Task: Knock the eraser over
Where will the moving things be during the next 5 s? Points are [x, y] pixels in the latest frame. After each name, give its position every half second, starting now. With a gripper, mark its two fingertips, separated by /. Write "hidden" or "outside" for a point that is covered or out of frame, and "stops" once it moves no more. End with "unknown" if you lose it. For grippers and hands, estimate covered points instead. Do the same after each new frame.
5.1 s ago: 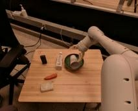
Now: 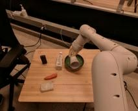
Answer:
robot's right gripper: [72, 60]/[69, 56] [72, 59]/[68, 56] [70, 57]/[69, 57] [62, 57]/[62, 56] [62, 61]/[60, 56] [61, 61]/[59, 56] [61, 60]/[59, 56] [58, 61]/[56, 56] [57, 62]/[55, 57] [56, 62]/[54, 57] [54, 60]/[51, 56]

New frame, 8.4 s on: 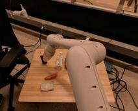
robot's right gripper: [47, 63]/[44, 60] [48, 60]/[47, 59] [52, 57]/[52, 57] [52, 57]/[51, 55] [51, 59]/[49, 55] [50, 59]/[47, 55] [49, 59]/[47, 55] [48, 58]/[46, 54] [47, 57]/[45, 54] stops

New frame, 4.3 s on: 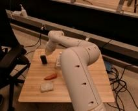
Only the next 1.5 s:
black eraser: [44, 60] [43, 60] [43, 60] [41, 61]
robot's right gripper: [48, 57]/[46, 53] [47, 58]/[44, 54] [47, 56]/[47, 56] [44, 59]/[43, 58]

